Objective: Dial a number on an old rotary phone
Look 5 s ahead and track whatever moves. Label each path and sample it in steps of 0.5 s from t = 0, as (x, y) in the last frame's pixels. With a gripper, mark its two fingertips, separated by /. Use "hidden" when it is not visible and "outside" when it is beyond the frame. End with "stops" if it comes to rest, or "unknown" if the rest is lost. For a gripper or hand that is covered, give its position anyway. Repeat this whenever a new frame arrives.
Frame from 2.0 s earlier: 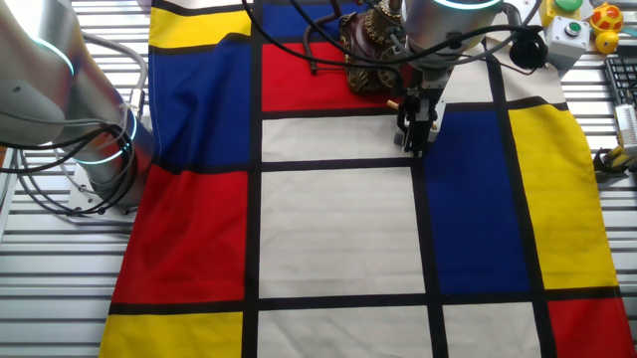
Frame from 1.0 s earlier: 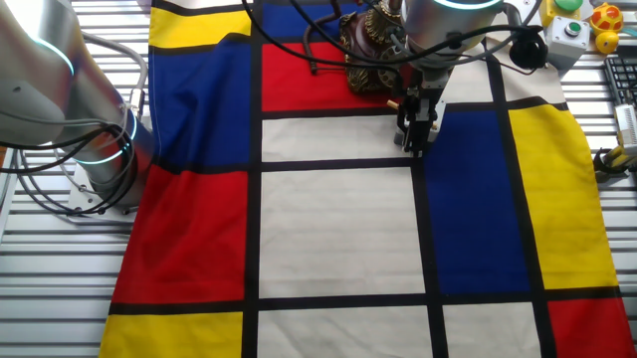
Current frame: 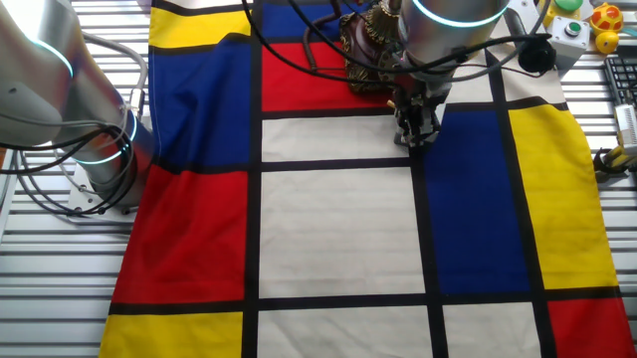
gripper: (402, 123)/(406, 139) (405, 129)/(405, 129) (406, 126)/(406, 126) (406, 124)/(406, 124) stops

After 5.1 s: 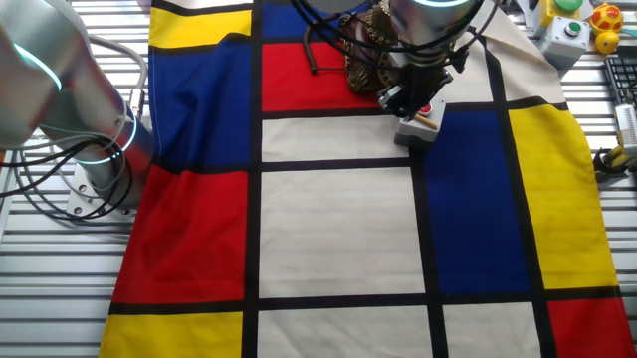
gripper: (408, 121)/(408, 121) (405, 114)/(405, 114) (400, 113)/(408, 107) (397, 113)/(405, 107) (396, 112)/(405, 108) (395, 111)/(405, 108) (394, 109)/(405, 109) (393, 108)/(403, 112) (392, 108)/(400, 114) stops

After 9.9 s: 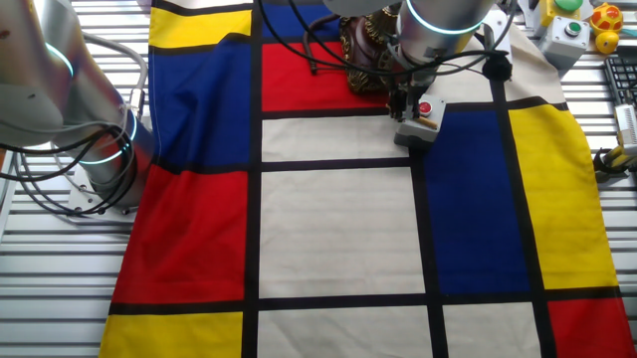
thin wooden stick: (412, 115) (414, 106) (414, 105) (413, 103) (413, 103) (416, 104) (416, 104) (415, 104) (416, 104) (415, 103) (411, 99)

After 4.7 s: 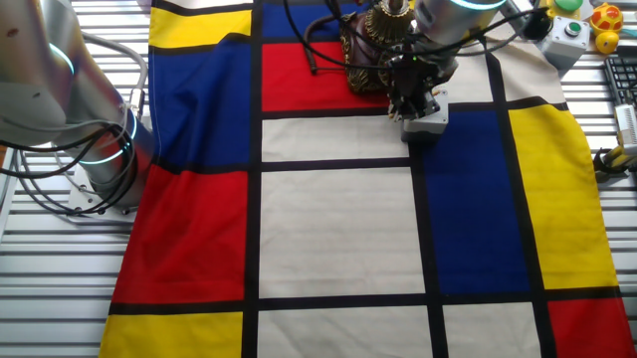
thin wooden stick: (414, 102) (408, 97) (402, 91) (398, 86) (393, 83) (393, 86) (395, 91) (399, 97) (405, 100) (409, 102) (413, 104)
gripper: (395, 118)/(397, 120) (393, 113)/(395, 116) (392, 109)/(395, 111) (390, 104)/(394, 105) (387, 102)/(391, 103) (387, 107)/(391, 107) (387, 112)/(390, 114) (387, 118)/(390, 120) (394, 120)/(397, 123) stops

